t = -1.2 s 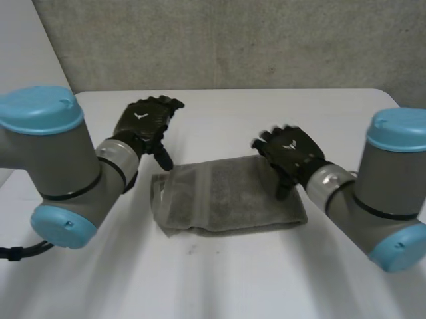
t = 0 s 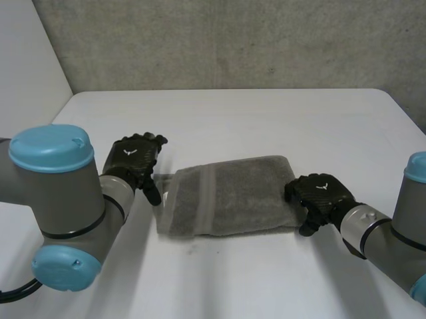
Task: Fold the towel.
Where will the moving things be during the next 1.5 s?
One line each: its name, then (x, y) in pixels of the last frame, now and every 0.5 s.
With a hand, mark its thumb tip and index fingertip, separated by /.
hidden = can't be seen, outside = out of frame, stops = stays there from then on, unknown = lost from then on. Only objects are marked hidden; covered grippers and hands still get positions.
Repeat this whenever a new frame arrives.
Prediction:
grey towel: (230, 197) (221, 199) (206, 204) (206, 204)
left robot hand: (156, 203)/(166, 140) (150, 183)/(149, 119) (152, 171)/(151, 105) (174, 165)/(176, 98)
right robot hand: (303, 232)/(288, 200) (259, 220)/(246, 202) (210, 220)/(184, 181) (248, 191)/(221, 132)

